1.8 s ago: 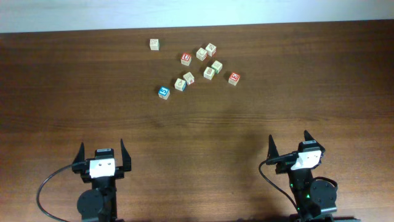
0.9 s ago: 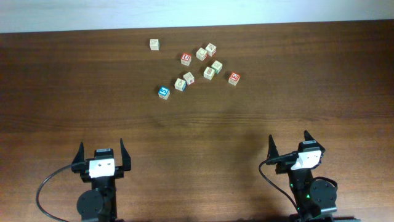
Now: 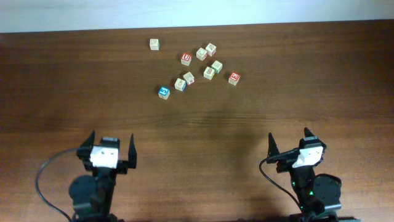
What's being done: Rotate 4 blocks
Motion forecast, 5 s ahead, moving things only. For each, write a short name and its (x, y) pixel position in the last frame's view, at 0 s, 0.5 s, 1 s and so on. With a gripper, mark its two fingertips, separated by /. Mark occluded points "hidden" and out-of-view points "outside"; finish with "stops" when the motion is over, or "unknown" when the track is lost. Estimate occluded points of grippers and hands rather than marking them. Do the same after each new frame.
red-faced wooden block: (234, 79) (234, 79) (234, 79) (234, 79) (233, 90) (217, 107) (206, 115) stops
pale wooden block marked 8: (209, 73) (209, 73) (209, 73) (209, 73) (209, 73) hidden (209, 73) (214, 84) (220, 101) (220, 112) (220, 112)
robot's left gripper: (96, 134)/(131, 137) (111, 83)/(139, 89) (132, 68)/(155, 70) (125, 76)/(147, 72) (124, 78)/(149, 73) stops
robot's right gripper: (271, 134)/(303, 129) (256, 98)/(286, 91) (236, 66)/(258, 66) (231, 70)/(244, 75) (232, 80)/(238, 83) (203, 115)/(212, 116) (201, 58)/(218, 61) (206, 75)/(215, 77) (221, 112)/(230, 113) (214, 108)/(228, 108) (207, 61)/(222, 62)

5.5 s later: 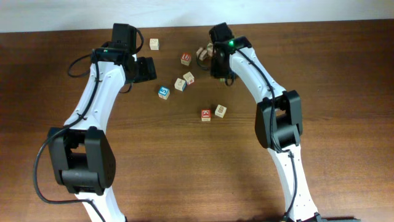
blue-faced wooden block: (164, 93) (164, 93) (164, 93) (164, 93) (164, 93) (165, 104) (186, 113) (191, 115) stops
green-lettered wooden block: (223, 76) (228, 94) (231, 109) (231, 109) (231, 109) (231, 109) (231, 109) (231, 109) (232, 109) (231, 111) (228, 113)
robot's left gripper: (123, 79)/(150, 73) (123, 79)/(150, 73) (120, 77)/(148, 70) (146, 88)/(170, 92) (159, 86)/(174, 91) (162, 103)/(169, 104) (186, 115)/(195, 115) (178, 99)/(201, 100) (132, 70)/(156, 66) (130, 70)/(154, 66) (132, 74)/(151, 72)
robot's right gripper: (220, 74)/(228, 75) (232, 109)/(242, 109) (205, 74)/(217, 75) (233, 60)/(246, 64) (245, 62)/(257, 66) (245, 64)/(258, 67) (246, 69)/(258, 72) (247, 82)/(260, 85) (229, 104)/(241, 104) (225, 106)/(226, 106) (248, 72)/(248, 72)

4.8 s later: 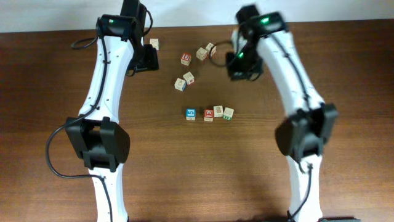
robot's left gripper: (130, 71)/(152, 68) (119, 78)/(138, 75) (137, 88)/(154, 84) (137, 96)/(159, 89) (135, 97)/(161, 88) stops
robot's right gripper: (232, 78)/(233, 78) (257, 74)/(257, 74) (231, 101)/(231, 101) (219, 95)/(220, 96) (218, 108)/(219, 108) (229, 99)/(229, 99) (226, 106)/(227, 106) (228, 109)/(228, 109) (236, 122)/(236, 122) (225, 121)/(225, 121) (239, 112)/(239, 112)

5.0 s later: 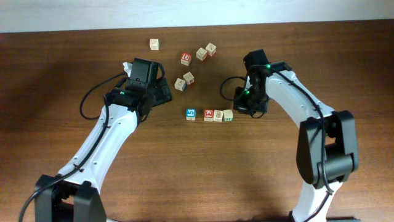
red-faced wooden block: (209, 115) (205, 115) (200, 115) (194, 115) stops
blue-faced wooden block: (191, 115) (191, 115) (188, 115) (184, 115) stops
pale wooden block marked 8: (218, 116) (214, 115) (209, 115) (203, 115) stops
green-lettered wooden block: (228, 115) (223, 115) (218, 115) (212, 114) stops
robot's left gripper: (135, 98)/(162, 89) (137, 99)/(164, 90) (137, 100)/(164, 91) (147, 110)/(166, 105) (149, 108)/(170, 103) (138, 107)/(158, 100) (138, 108)/(159, 101) (144, 107)/(156, 104) (155, 111)/(167, 108) (165, 117)/(170, 116) (171, 113)/(175, 113)
robot's right gripper: (239, 112)/(239, 112) (229, 120)/(229, 120) (221, 117)/(221, 117) (217, 114)/(217, 114) (214, 99)/(216, 99) (209, 105)/(209, 105) (208, 106)/(209, 106) (219, 90)/(222, 90) (228, 106)/(229, 107) (229, 109)/(229, 109) (223, 113)/(223, 113)

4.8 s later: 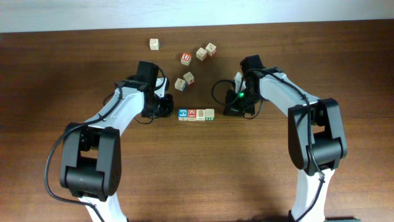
red-faced wooden block: (192, 115) (192, 115) (192, 115) (191, 115) (191, 115) (190, 115) (188, 114) (183, 112) (180, 112) (177, 113) (172, 114)
blue-faced wooden block: (183, 115) (183, 115) (183, 115) (182, 115) (182, 115) (182, 115) (179, 115) (176, 114) (174, 115) (173, 115) (169, 116)
pale wooden block marked 8: (201, 115) (201, 115) (201, 115) (200, 115) (200, 115) (199, 115) (196, 113) (192, 109) (186, 109) (180, 110) (174, 111)
green-lettered wooden block: (210, 115) (210, 115) (210, 115) (209, 115) (209, 115) (208, 115) (205, 111) (201, 106) (192, 105) (183, 104) (177, 106)
robot's left gripper: (168, 113)/(172, 112) (172, 112)/(175, 112) (173, 112)/(176, 112) (172, 114)/(175, 113) (175, 114)/(175, 114) (177, 114)/(177, 114) (175, 114)/(175, 114) (172, 114)/(172, 114) (169, 115)/(169, 115) stops
robot's right gripper: (224, 114)/(224, 114) (220, 112)/(220, 113) (219, 110)/(219, 110) (215, 112)/(215, 112) (215, 112)/(215, 112) (214, 112)/(214, 112) (212, 113)/(212, 113) (207, 106)/(207, 106) (198, 98)/(198, 98) (184, 99)/(184, 99) (180, 101)/(180, 101)

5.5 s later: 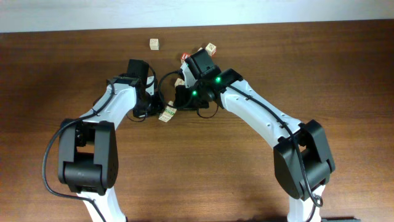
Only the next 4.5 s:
red-faced wooden block: (166, 115) hidden hidden (174, 117) stops
blue-faced wooden block: (164, 117) (160, 117) (159, 117) (159, 117) (159, 117) hidden hidden (162, 96) stops
pale wooden block marked 8: (169, 112) (164, 110) (160, 111) (158, 113) (158, 113) (163, 110) (170, 105) stops
green-lettered wooden block: (171, 108) (166, 107) (161, 107) (157, 109) (157, 109) (191, 111) (247, 114) (247, 114) (231, 111) (220, 109)
robot's left gripper: (161, 112)/(161, 112) (160, 113)/(160, 113) (154, 113)/(154, 113) (145, 98)/(145, 98) (112, 80)/(144, 75) (144, 105)/(144, 105) (160, 97)/(160, 97) (148, 85)/(148, 85) (147, 85)/(147, 85) (129, 82)/(160, 77)
robot's right gripper: (174, 106)/(175, 106) (172, 104)/(172, 104) (170, 111)/(170, 111) (178, 110)/(181, 110) (189, 94)/(207, 92) (202, 88)/(217, 86) (228, 79)/(241, 80) (251, 106)/(260, 108) (229, 105)/(238, 107) (225, 77)/(246, 79)

